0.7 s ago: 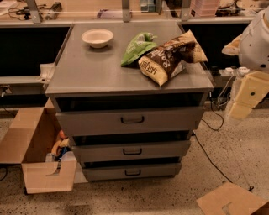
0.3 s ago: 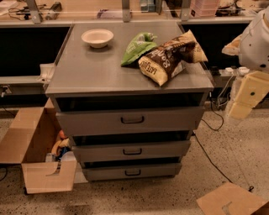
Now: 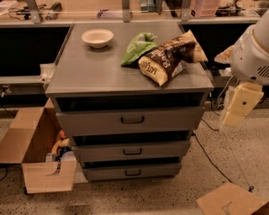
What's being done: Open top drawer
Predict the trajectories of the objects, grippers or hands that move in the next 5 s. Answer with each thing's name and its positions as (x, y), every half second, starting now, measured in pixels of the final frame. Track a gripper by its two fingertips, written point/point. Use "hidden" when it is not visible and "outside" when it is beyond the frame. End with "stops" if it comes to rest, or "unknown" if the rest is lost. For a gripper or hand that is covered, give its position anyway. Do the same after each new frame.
grey top drawer with black handle: (131, 117) (131, 117) (131, 117) (131, 117) (131, 117) (131, 117) (131, 117) (131, 117) (131, 117) (131, 118) (132, 125)
robot gripper with yellow fingers: (215, 60)/(225, 130) (202, 82)/(210, 144) (195, 95)/(200, 150) (188, 101)/(192, 152) (178, 101)/(186, 151) (171, 101)/(181, 150) (168, 103)/(178, 149) (166, 104)/(175, 147) (166, 104)/(174, 143) (167, 106)/(172, 138) (170, 119)/(174, 140)

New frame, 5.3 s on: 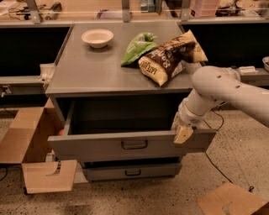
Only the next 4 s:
grey top drawer with black handle: (132, 130) (132, 129) (132, 129) (132, 131) (132, 132) (132, 132) (132, 132) (133, 140) (133, 146)
robot gripper with yellow fingers: (171, 130)/(177, 143) (171, 127)/(175, 140) (171, 127)/(175, 140) (170, 126)/(175, 145) (169, 125)/(176, 149) (170, 127)/(180, 159) (171, 128)/(184, 170) (174, 144)/(182, 169) (177, 154)/(183, 170)

